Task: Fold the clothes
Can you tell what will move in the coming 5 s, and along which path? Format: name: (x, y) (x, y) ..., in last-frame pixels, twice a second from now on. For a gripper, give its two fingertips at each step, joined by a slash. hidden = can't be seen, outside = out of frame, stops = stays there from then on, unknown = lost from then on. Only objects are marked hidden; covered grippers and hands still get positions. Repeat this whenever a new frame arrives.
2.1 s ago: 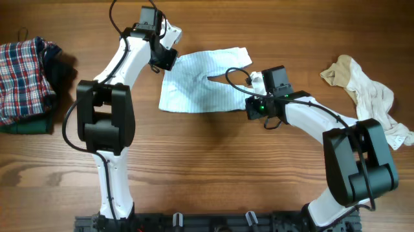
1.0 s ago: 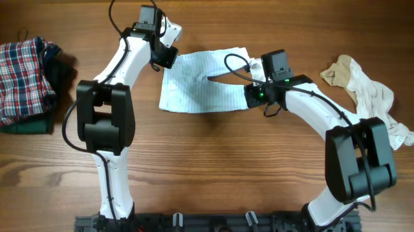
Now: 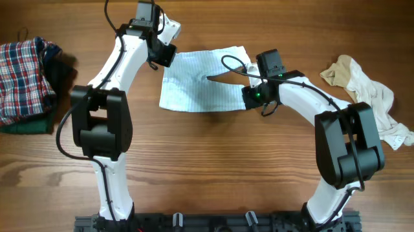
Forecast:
light blue striped baby pants: (202, 81) (202, 81) (202, 81) (202, 81) (202, 81) (203, 80) (203, 79) (204, 83) (205, 88) (206, 93) (207, 96)
robot's left gripper: (168, 56)/(169, 57) (168, 56)/(170, 57) (168, 56)/(170, 57) (167, 56)/(170, 58) (168, 56)/(170, 58) (168, 56)/(170, 57) (169, 55)/(169, 56) (170, 56)/(170, 56) (170, 68)/(171, 68) (170, 75)/(171, 75) (170, 83)/(171, 83)
robot's right gripper: (247, 101)/(247, 101) (244, 84)/(246, 84) (232, 46)/(246, 40) (229, 53)/(246, 43) (230, 55)/(243, 49) (237, 52)/(237, 52) (241, 52)/(242, 52) (233, 57)/(233, 57) (236, 65)/(236, 65) (238, 73)/(239, 73) (239, 74)/(239, 74)

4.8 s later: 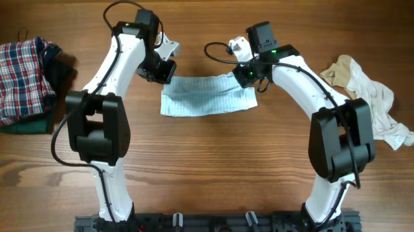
robot's left gripper: (169, 82)/(170, 82) (177, 95)/(177, 95) (171, 109)/(175, 110) (168, 113)/(180, 117) (176, 116)/(178, 116) (181, 110)/(181, 110) stops
robot's right gripper: (239, 74)/(239, 74) (238, 74)/(239, 73) (238, 73)/(238, 73) (235, 74)/(242, 69) (234, 73)/(242, 66) (233, 72)/(242, 65) (227, 65)/(243, 56) (227, 73)/(242, 66) (233, 74)/(236, 73) (239, 75)/(240, 75) (233, 66)/(233, 66)

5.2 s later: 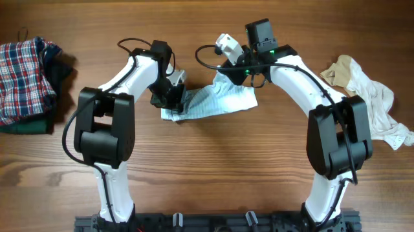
robot's right gripper: (220, 69)/(220, 69) (229, 88)/(230, 87) (239, 94)/(239, 94) (238, 98)/(244, 82) (241, 93)/(242, 92) (247, 102)/(258, 102) (246, 103)/(255, 105) (247, 103)/(254, 106) (247, 107)/(253, 109) (248, 101)/(248, 101) (250, 88)/(250, 88)

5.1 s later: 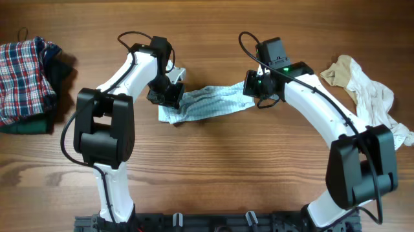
robot's left gripper: (178, 108)/(179, 108) (177, 108)/(179, 108) (182, 87)/(185, 87) (192, 101)/(192, 101) (183, 106)/(198, 106) (188, 104)/(193, 109) (188, 112)/(192, 115) (181, 118)/(181, 118) (176, 103)/(189, 110) (166, 100)/(172, 100) (166, 103)/(174, 102)
robot's right gripper: (250, 88)/(251, 89) (243, 95)/(259, 96) (246, 84)/(246, 84) (241, 92)/(241, 92) stops

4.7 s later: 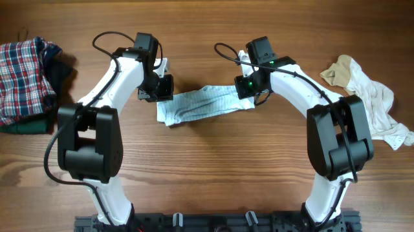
light blue striped baby pants: (204, 104) (204, 101) (203, 99) (202, 97) (204, 97) (205, 97) (205, 96) (206, 94) (206, 94) (206, 94) (218, 94)
robot's left gripper: (166, 99)/(173, 99) (167, 101)/(172, 100) (162, 97)/(162, 97) (153, 82)/(165, 80) (160, 94)/(169, 92) (161, 101)/(171, 99) (163, 100)/(166, 100) (153, 85)/(167, 83) (151, 77)/(170, 74) (152, 80)/(170, 78) (153, 80)/(169, 78)
robot's right gripper: (241, 90)/(241, 90) (241, 90)/(241, 90) (241, 91)/(241, 91) (241, 91)/(241, 91) (238, 92)/(244, 90) (238, 92)/(244, 90) (238, 92)/(244, 91) (237, 93)/(246, 91) (238, 82)/(255, 80) (242, 92)/(257, 93) (259, 97)/(259, 97)

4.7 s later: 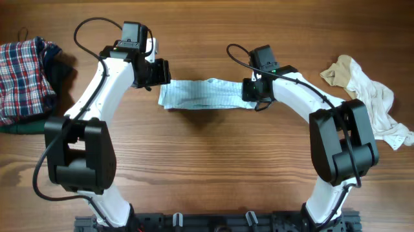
light blue striped baby pants: (206, 94) (226, 94) (246, 94) (246, 94) (245, 95) (256, 90) (256, 90) (257, 90) (258, 87) (260, 84) (258, 83)
robot's left gripper: (152, 80)/(170, 78) (153, 80)/(169, 78) (153, 80)/(169, 78) (153, 80)/(170, 78) (153, 80)/(170, 78) (189, 75)/(196, 74) (267, 89)/(267, 89) (263, 94)/(263, 94) (265, 94)/(266, 94) (257, 84)/(259, 84) (263, 83)/(263, 83)
robot's right gripper: (246, 95)/(255, 95) (274, 95)/(274, 96) (287, 95)/(288, 95) (279, 97)/(289, 101) (283, 96)/(284, 96) (291, 85)/(291, 85) (287, 85)/(288, 85) (286, 86)/(287, 86) (287, 83)/(288, 83) (282, 76)/(283, 76) (279, 75)/(279, 75)

